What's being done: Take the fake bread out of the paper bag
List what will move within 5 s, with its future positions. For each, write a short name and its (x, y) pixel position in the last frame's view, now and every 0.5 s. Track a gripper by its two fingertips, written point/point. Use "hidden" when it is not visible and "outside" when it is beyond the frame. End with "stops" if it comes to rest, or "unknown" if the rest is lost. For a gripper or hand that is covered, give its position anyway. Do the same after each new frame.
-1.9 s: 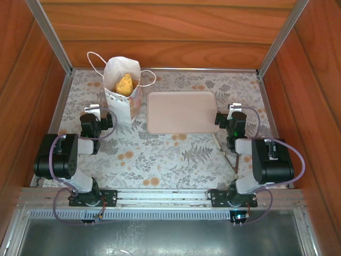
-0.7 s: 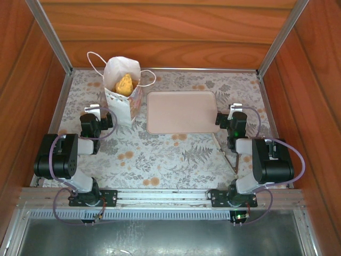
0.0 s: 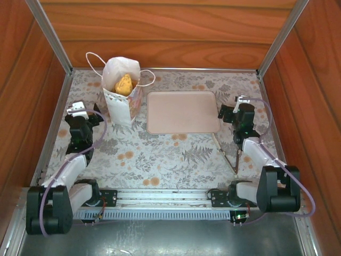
printed paper bag: (123, 92) (123, 92) (123, 92) (123, 92) (123, 92) (122, 91) (121, 91) (120, 91) (104, 90) (87, 97) (91, 106)
fake croissant: hidden hidden hidden hidden hidden hidden hidden hidden (110, 95) (100, 104) (104, 114)
yellow fake bread: (124, 86) (124, 86) (124, 86) (124, 86) (124, 86) (123, 86) (123, 86) (122, 85) (102, 85) (81, 91) hidden
brown fake bun: (131, 88) (131, 88) (131, 88) (131, 88) (131, 88) (130, 88) (129, 88) (128, 87) (112, 88) (94, 96) (96, 104)
robot's left gripper: (75, 109)/(95, 104) (70, 107)/(89, 99) (76, 94)/(94, 86) (82, 82)/(93, 72) (89, 66)/(95, 56) (94, 59)/(96, 54) (96, 54)/(96, 50) (95, 49)/(95, 49) (83, 46)/(83, 46) (54, 52)/(54, 52) (89, 65)/(89, 65)
robot's right gripper: (223, 105)/(241, 109) (208, 113)/(220, 117) (191, 112)/(199, 115) (169, 99)/(175, 103) (155, 79)/(161, 85) (150, 75)/(155, 80) (148, 75)/(152, 80) (148, 77)/(149, 78) (141, 76)/(141, 76) (120, 87)/(120, 87) (133, 107)/(133, 107)

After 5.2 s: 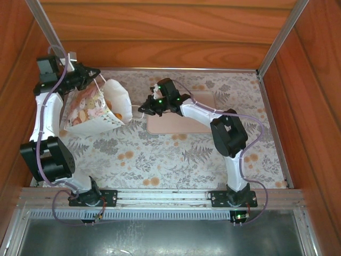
printed paper bag: (99, 108) (103, 113) (108, 114) stops
metal tongs with white tips: (228, 148) (228, 148) (228, 148) (228, 148) (228, 148) (232, 148) (241, 149) (243, 145) (242, 140) (242, 135) (242, 130)
robot's left gripper: (99, 71)/(99, 71) (116, 83)/(116, 83) (123, 89)/(123, 89) stops
robot's right gripper: (138, 110)/(138, 110) (145, 116)/(145, 116) (151, 121)/(153, 122) (177, 114)/(185, 117) (222, 147)/(230, 154) (221, 154)/(231, 160) (229, 152)/(234, 156) (232, 143)/(234, 145) (234, 130)/(235, 130) (231, 127)/(237, 130) (229, 137)/(232, 138)

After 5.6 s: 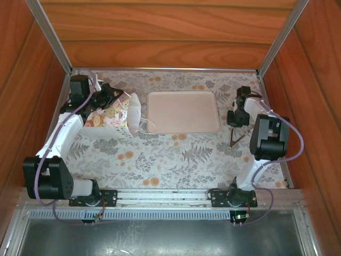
metal tongs with white tips: (242, 124) (238, 114) (238, 114) (238, 114) (238, 114) (238, 114) (238, 114) (238, 114) (238, 114) (240, 110) (245, 102)
robot's right gripper: (232, 126)/(233, 126) (228, 115)/(232, 115) (232, 121)/(244, 125) (226, 124)/(240, 130) (227, 124)/(242, 129) (225, 123)/(240, 128) (227, 124)/(240, 129) (227, 124)/(241, 128) (227, 124)/(241, 128) (229, 124)/(238, 127) (234, 114)/(243, 117)

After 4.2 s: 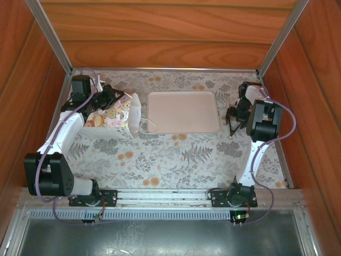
printed paper bag: (109, 115) (109, 115) (109, 115) (109, 115) (109, 116) (108, 118) (107, 120) stops
metal tongs with white tips: (238, 114) (242, 106) (237, 104) (217, 109) (190, 119) (159, 127) (140, 132) (138, 131) (135, 131) stops
robot's left gripper: (123, 93)/(123, 93) (123, 93)/(123, 93) (123, 92)/(123, 92) (122, 92)/(122, 92) (119, 93)/(119, 92) (114, 98)/(114, 98) (114, 98)/(114, 98) (116, 98)/(116, 98) (120, 102)/(120, 102) (121, 103)/(121, 103) (125, 109)/(127, 108)
robot's right gripper: (227, 124)/(240, 128) (230, 123)/(239, 126) (232, 115)/(241, 118) (211, 112)/(219, 114) (188, 124)/(194, 123) (153, 135)/(158, 132) (144, 140)/(149, 136) (143, 139)/(147, 133) (144, 138)/(147, 131) (143, 140)/(145, 135) (143, 139)/(145, 134)

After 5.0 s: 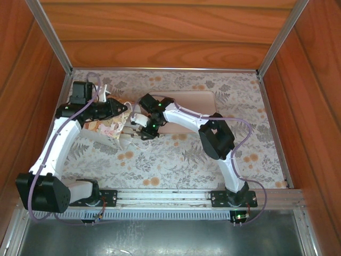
metal tongs with white tips: (134, 131) (134, 131) (137, 131) (140, 131) (144, 131) (153, 131) (180, 130) (197, 128) (201, 125) (200, 119) (203, 114)
fake croissant: hidden hidden hidden hidden (124, 126) (135, 124) (161, 115) (188, 116) (192, 115) (192, 116) (197, 113)
robot's left gripper: (125, 109)/(127, 108) (130, 108)/(132, 107) (129, 103)/(129, 103) (128, 102)/(128, 102) (124, 98)/(124, 98) (124, 94)/(124, 94) stops
robot's right gripper: (143, 139)/(145, 134) (143, 140)/(145, 135) (144, 142)/(147, 134) (142, 138)/(144, 133) (151, 138)/(155, 132) (163, 141)/(167, 135) (184, 141)/(189, 137) (199, 138)/(207, 137) (200, 137)/(210, 137) (198, 125)/(209, 123) (200, 124)/(208, 122)

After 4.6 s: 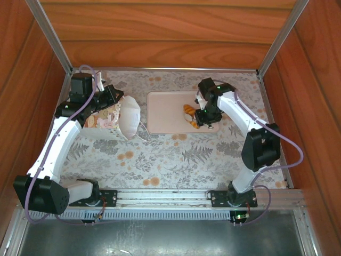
metal tongs with white tips: (199, 117) (204, 113) (209, 109) (213, 105) stops
fake croissant: (192, 116) (198, 112) (204, 109) (209, 106) (207, 105) stops
robot's right gripper: (198, 125)/(208, 123) (202, 121)/(210, 120) (207, 113)/(215, 113) stops

